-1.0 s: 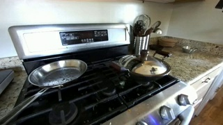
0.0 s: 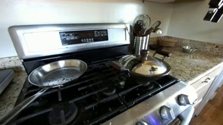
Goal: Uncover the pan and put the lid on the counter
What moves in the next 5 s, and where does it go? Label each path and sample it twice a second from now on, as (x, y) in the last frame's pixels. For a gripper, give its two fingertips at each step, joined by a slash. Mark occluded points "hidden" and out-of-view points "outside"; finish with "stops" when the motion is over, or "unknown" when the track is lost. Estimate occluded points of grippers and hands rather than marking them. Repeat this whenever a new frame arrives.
shiny steel lid with knob: (144, 65) (144, 65) (144, 65) (144, 65) (144, 65) (144, 65) (143, 65) (143, 65) (142, 64) (143, 59) (148, 48)
gripper: (214, 22)/(208, 20) (189, 34)/(180, 34) (180, 40)/(171, 41) (178, 42)/(170, 43) (169, 47)/(162, 50) (158, 51)/(151, 55) (149, 53)/(141, 56) (144, 55)/(139, 57) (143, 55)/(140, 57) (143, 48)/(140, 50) (149, 39)/(146, 40)

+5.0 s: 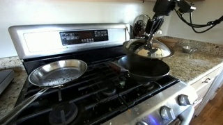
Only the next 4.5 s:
shiny steel lid with knob: (148, 48) (164, 36) (180, 36) (185, 43) (179, 50) (173, 58) (171, 62) (169, 63) stops
gripper: (149, 39)/(146, 40) (166, 27)/(162, 28) (182, 28)/(178, 28) (188, 36)/(184, 37) (181, 44)/(177, 44) (174, 53)/(170, 53) (172, 56)/(168, 57) (172, 57)/(168, 58) (178, 45)/(171, 48) (186, 31)/(178, 35)

